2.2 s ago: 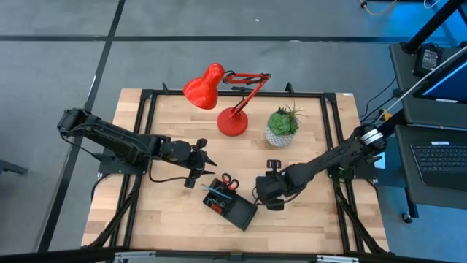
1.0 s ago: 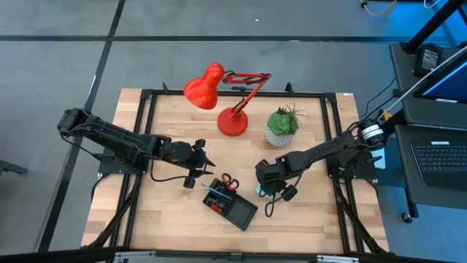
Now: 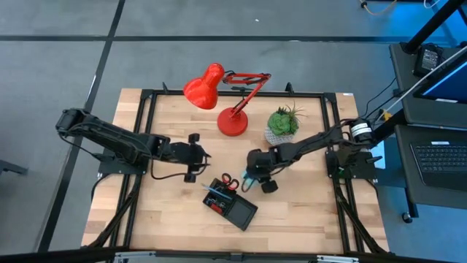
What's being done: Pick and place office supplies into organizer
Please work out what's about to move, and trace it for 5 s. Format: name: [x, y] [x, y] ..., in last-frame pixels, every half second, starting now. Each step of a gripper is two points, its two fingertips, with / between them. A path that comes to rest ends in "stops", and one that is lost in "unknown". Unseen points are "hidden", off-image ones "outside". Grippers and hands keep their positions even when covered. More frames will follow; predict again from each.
light blue sticky note pad: [252, 176] [241, 167] [236, 160] stops
robot's left gripper: [211, 158]/[211, 165] [204, 148]/[203, 154] [207, 148]/[204, 153] [217, 152]/[214, 157] [224, 150]/[221, 155] stops
robot's right gripper: [256, 179]/[254, 173] [245, 171]/[244, 165] [238, 162]/[238, 157] [237, 160]/[237, 154] [237, 160]/[237, 154] [236, 160]/[236, 154] [235, 159]/[235, 154] [234, 159]/[234, 153] [234, 156]/[234, 150] [241, 156]/[240, 150] [241, 158]/[241, 152]

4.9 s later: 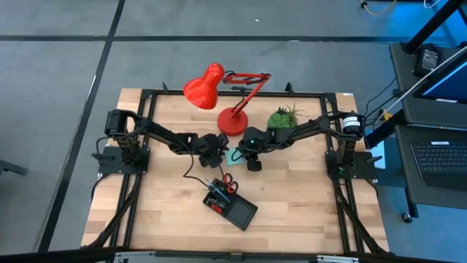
light blue sticky note pad: [235, 156] [234, 156] [235, 156] [235, 156] [235, 156] [234, 156] [234, 156] [233, 155] [231, 150] [227, 142] [225, 140]
robot's left gripper: [228, 150]/[224, 154] [228, 150]/[224, 154] [232, 149]/[229, 153] [232, 150]/[230, 153] [236, 150]/[234, 153] [234, 154]/[232, 157] [232, 155]/[231, 156] [231, 155]/[231, 155] [230, 151]/[230, 151] [227, 139]/[227, 139] [221, 132]/[221, 132]
robot's right gripper: [241, 158]/[241, 152] [239, 157]/[239, 152] [239, 157]/[238, 152] [239, 157]/[238, 152] [238, 157]/[237, 151] [237, 157]/[237, 151] [237, 156]/[237, 151] [235, 155]/[235, 150] [241, 153]/[241, 147] [247, 155]/[247, 150] [258, 151]/[259, 145]

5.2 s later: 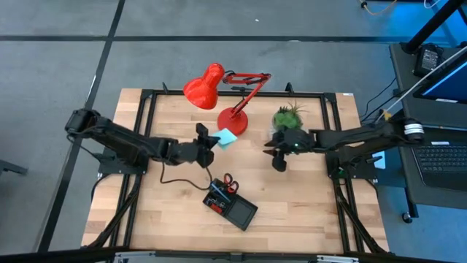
light blue sticky note pad: [224, 139] [229, 158] [239, 183] [244, 203] [243, 211] stops
robot's left gripper: [220, 138]/[220, 138] [222, 155]/[222, 156] [234, 181]/[234, 181] [240, 204]/[240, 204] [239, 213]/[239, 214] [237, 210]/[237, 210] [237, 207]/[237, 207] [237, 207]/[236, 208] [238, 212]/[237, 216] [237, 214]/[236, 219] [234, 212]/[233, 217]

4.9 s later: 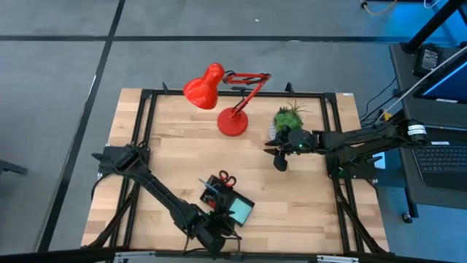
robot's left gripper: [235, 212]/[234, 218] [229, 198]/[229, 203] [216, 157]/[216, 163] [205, 133]/[206, 139] [196, 131]/[197, 136] [187, 126]/[188, 130] [185, 124]/[186, 128] [181, 122]/[183, 125] [179, 120]/[181, 124] [180, 119]/[181, 122] [177, 114]/[179, 117]
robot's right gripper: [265, 151]/[266, 146] [264, 153]/[266, 148] [263, 154]/[264, 148] [263, 155]/[263, 149] [279, 157]/[279, 151] [286, 161]/[286, 154] [290, 161]/[289, 154] stops

